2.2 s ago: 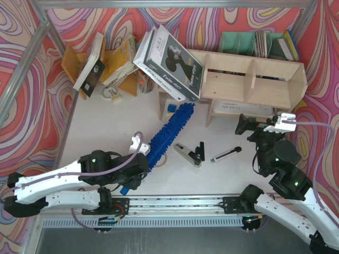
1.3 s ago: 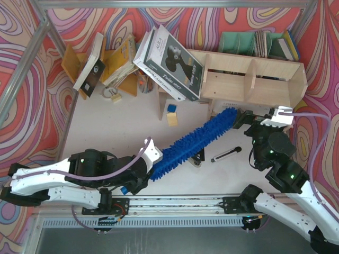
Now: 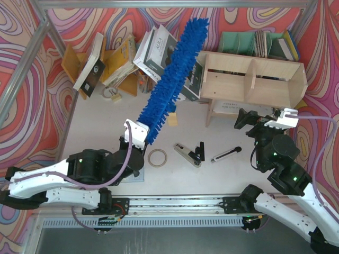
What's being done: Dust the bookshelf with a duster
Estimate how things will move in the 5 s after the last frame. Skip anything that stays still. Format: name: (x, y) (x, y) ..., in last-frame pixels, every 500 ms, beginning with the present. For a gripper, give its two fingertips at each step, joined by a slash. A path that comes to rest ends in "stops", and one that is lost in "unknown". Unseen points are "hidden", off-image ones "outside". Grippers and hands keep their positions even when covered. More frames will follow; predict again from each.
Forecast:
blue fluffy duster: (162, 97) (169, 101) (163, 95) (171, 102) (161, 98) (139, 85) (122, 78) (113, 84) (140, 108) (148, 120) (149, 122)
robot's left gripper: (141, 143)/(147, 146) (147, 146)/(153, 149) (139, 136)/(145, 139) (145, 144)/(151, 147) (158, 146)/(163, 149) (128, 125)/(134, 127) (118, 130)/(124, 131) (113, 133)/(119, 133) (132, 143)/(138, 144) (137, 160)/(142, 161) (137, 158)/(142, 159)

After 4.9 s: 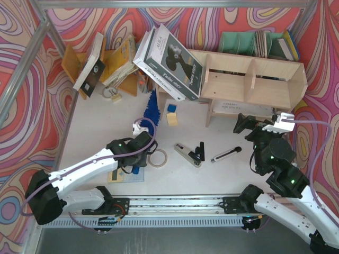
blue fluffy duster: (150, 123) (143, 115) (132, 105) (121, 95) (117, 86) (125, 78) (176, 89) (228, 105) (240, 113) (237, 121) (237, 136)
robot's left gripper: (138, 161)/(143, 162) (137, 154)/(142, 154) (136, 162)/(141, 163) (126, 148)/(132, 148) (113, 136)/(119, 136) (121, 130)/(126, 132) (169, 134)/(173, 138) (193, 145)/(197, 150) (196, 151)/(200, 156) (193, 153)/(196, 158) (167, 140)/(185, 153)
robot's right gripper: (241, 114)/(263, 119) (241, 114)/(263, 119) (241, 114)/(263, 119) (240, 114)/(262, 119) (238, 114)/(260, 119) (234, 110)/(255, 114) (222, 104)/(241, 104) (224, 100)/(241, 101) (225, 104)/(235, 110) (228, 113)/(231, 116) (232, 126)/(233, 130)

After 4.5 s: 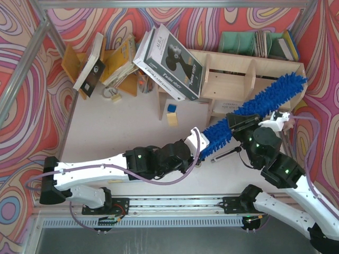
blue fluffy duster: (237, 122) (237, 136) (224, 145) (219, 142) (216, 139) (215, 136) stops
robot's left gripper: (192, 153)/(196, 158) (165, 140)/(184, 153) (151, 137)/(170, 145) (154, 139)/(175, 144) (149, 139)/(169, 140) (146, 139)/(165, 138) (130, 132)/(151, 129) (100, 131)/(118, 123) (95, 126)/(112, 119) (94, 126)/(112, 121) (95, 133)/(112, 128)
robot's right gripper: (228, 114)/(231, 117) (231, 127)/(232, 131) (222, 137)/(222, 141) (217, 135)/(217, 140) (214, 133)/(214, 139) (215, 125)/(214, 137) (216, 120)/(228, 131) (215, 124)/(233, 126) (218, 127)/(236, 127) (219, 126)/(236, 126) (217, 125)/(234, 123)

